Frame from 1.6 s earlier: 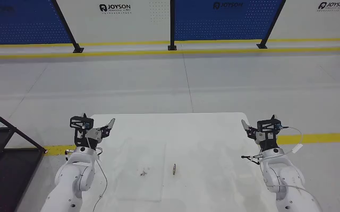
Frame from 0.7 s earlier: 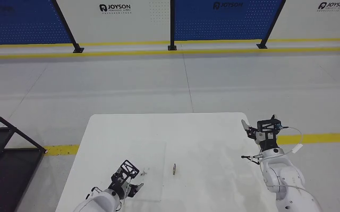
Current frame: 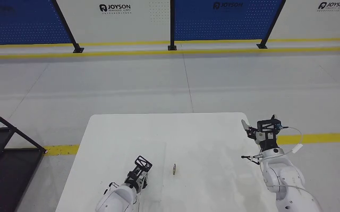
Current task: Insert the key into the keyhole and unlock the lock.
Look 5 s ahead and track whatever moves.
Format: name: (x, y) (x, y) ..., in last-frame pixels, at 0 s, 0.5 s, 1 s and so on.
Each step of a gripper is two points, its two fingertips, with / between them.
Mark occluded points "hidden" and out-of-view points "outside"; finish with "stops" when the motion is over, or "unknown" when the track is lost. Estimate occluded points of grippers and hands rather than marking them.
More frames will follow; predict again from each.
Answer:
robot's left gripper: (139, 168)/(149, 176) (140, 169)/(149, 176) (141, 169)/(147, 174) (144, 171)/(144, 171) (143, 169)/(144, 169) (142, 155)/(142, 155) (140, 152)/(140, 152) stops
robot's right gripper: (240, 120)/(275, 116) (240, 120)/(275, 116) (240, 120)/(275, 116) (240, 121)/(275, 116) (240, 120)/(275, 116) (240, 121)/(275, 116) (221, 136)/(254, 126) (170, 185)/(194, 163) (164, 178)/(186, 162) (167, 170)/(177, 164) (171, 166)/(173, 165)

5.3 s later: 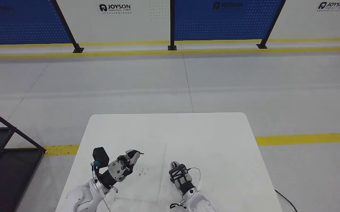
small silver key: (140, 153) (145, 153) (148, 153) (149, 152) (153, 150) (157, 150) (160, 150) (164, 150) (166, 150) stops
brass padlock: (173, 166) (175, 160) (176, 156) (179, 154) (181, 151) (180, 150) (180, 150) (179, 149) stops
robot's left gripper: (140, 152)/(140, 152) (145, 153)/(145, 153) (146, 152)/(147, 152) (146, 152)/(146, 152) (151, 150)/(151, 150) (157, 149)/(157, 149) (161, 149)/(161, 150) (162, 149)/(162, 149) (162, 148)/(162, 148) stops
robot's right gripper: (171, 163)/(172, 163) (172, 154)/(172, 153) (172, 153)/(173, 153) (178, 150)/(178, 150) (179, 148)/(179, 147) (180, 144)/(180, 144) (180, 144)/(180, 144) (178, 145)/(178, 144) stops

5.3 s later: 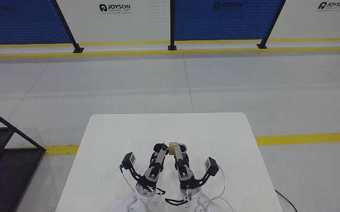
small silver key: (169, 149) (168, 151) (168, 152) (167, 154) stops
robot's left gripper: (164, 144)/(164, 151) (162, 148)/(162, 153) (163, 150)/(162, 154) (163, 153)/(163, 153) (163, 155)/(163, 155) (164, 155)/(164, 155) (164, 155)/(165, 155) (166, 155)/(166, 155) (165, 156)/(165, 156) (164, 158)/(165, 158) (163, 159)/(164, 159)
robot's right gripper: (176, 144)/(176, 144) (177, 146)/(177, 146) (176, 147)/(176, 146) (173, 148)/(173, 148) (172, 148)/(172, 148) stops

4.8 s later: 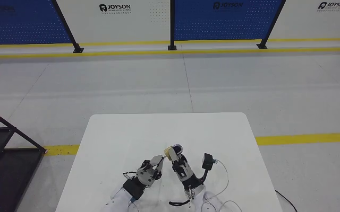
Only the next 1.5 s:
small silver key: (166, 156) (168, 155) (156, 168) (152, 172)
brass padlock: (172, 152) (173, 150) (158, 161) (153, 166)
robot's left gripper: (164, 158)/(164, 159) (154, 153)/(164, 162) (120, 146)/(141, 168) (115, 150)/(130, 166)
robot's right gripper: (169, 147)/(170, 147) (170, 147)/(170, 147) (156, 156)/(156, 156) (142, 169)/(149, 166)

